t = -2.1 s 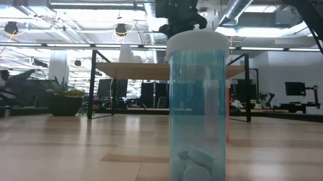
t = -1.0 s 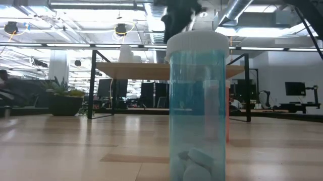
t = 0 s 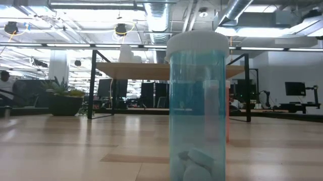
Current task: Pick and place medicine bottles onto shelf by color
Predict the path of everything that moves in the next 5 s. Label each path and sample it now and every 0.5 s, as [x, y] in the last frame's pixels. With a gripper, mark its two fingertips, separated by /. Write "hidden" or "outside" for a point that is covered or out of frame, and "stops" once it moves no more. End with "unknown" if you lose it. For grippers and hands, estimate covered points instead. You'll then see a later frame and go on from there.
blue pill bottle: [197, 108] [197, 108] [197, 108] [197, 108] [197, 108] [197, 108] [197, 108] [197, 108] [197, 108] [197, 108] [190, 74]
robot's left gripper: outside outside outside outside outside [192, 15]/outside [191, 28]/outside [193, 51]/[203, 23] [199, 51]/[210, 16] [211, 92]/[232, 89] [223, 70]/[235, 62]

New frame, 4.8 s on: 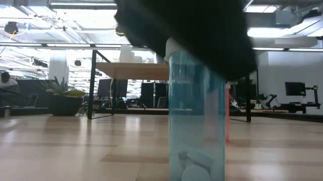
blue pill bottle: [197, 108] [177, 29] [167, 21] [165, 34] [165, 47] [169, 56] [171, 58] hidden hidden hidden hidden
robot's left gripper: [213, 94]/[230, 91] [194, 9]/outside [171, 10]/[172, 7] [163, 32]/[164, 31] [167, 39]/[167, 38] [174, 55]/[175, 54] [176, 58]/[177, 57] [180, 56]/[182, 53] [179, 34]/[182, 29] [148, 17]/[151, 11] outside

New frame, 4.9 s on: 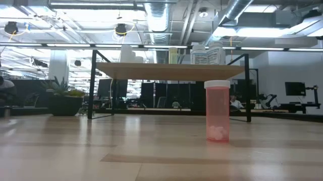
pink pill bottle: [218, 111] [218, 111] [218, 111] [218, 111] [218, 111] [218, 110] [218, 110] [215, 110] [213, 111] [214, 107] [215, 100]
robot's left gripper: outside [96, 0]/outside [91, 35]/[88, 26] [91, 38]/[86, 31] [86, 53]/[82, 47] [87, 63]/[82, 56] stops
robot's right gripper: outside outside outside [278, 57]/[254, 72] [244, 80]/[228, 88] [227, 81]/[217, 88] [239, 78]/[224, 88] [243, 86]/[226, 95] [218, 92]/[208, 99] [207, 88]/[200, 95] [205, 84]/[202, 90]

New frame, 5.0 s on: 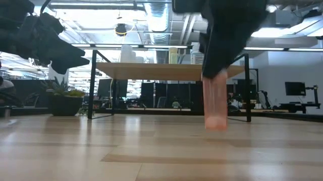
pink pill bottle: [215, 100] [180, 36] [159, 32] [160, 43] [159, 47] [164, 55] [164, 57] stops
robot's right gripper: [205, 84]/[202, 90] [176, 7]/[176, 15] [154, 19]/[156, 23] [157, 34]/[159, 37] [155, 39]/[157, 42] [159, 47]/[160, 49] [159, 52]/[161, 54] [159, 52]/[162, 55] [158, 49]/[161, 53] [171, 23]/[174, 30] [193, 12]/[194, 19]

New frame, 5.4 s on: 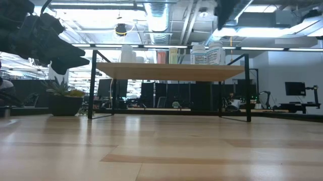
white bottle with blue label: [216, 54] [216, 54] [213, 54] [211, 53] [208, 53] [205, 53] [202, 53] [202, 53] [202, 53] [208, 54] [213, 54]
robot's right gripper: [216, 24]/[215, 29] [231, 53]/[230, 54] [223, 52]/[222, 53] [218, 47]/[218, 49] [220, 43]/[220, 47] [209, 54]/[209, 57] [201, 33]/[201, 38] [185, 37]/[185, 39] [187, 49]/[186, 50] [195, 52]/[194, 53] [201, 53]/[201, 54]

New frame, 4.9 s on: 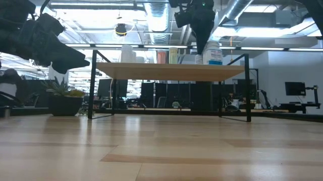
white medicine bottle: [203, 57] [204, 57] [206, 57] [210, 57] [210, 57] [210, 57] [210, 57] [208, 57] stops
robot's right gripper: [200, 53]/[200, 54] [190, 52]/[190, 53] [195, 56]/[196, 56] [198, 55]/[199, 56] [207, 36]/[209, 36] [233, 55]/[235, 55] [221, 63]/[223, 63] [215, 63]/[218, 64] [224, 50]/[226, 51] [223, 57]/[225, 57] [220, 56]/[222, 57]

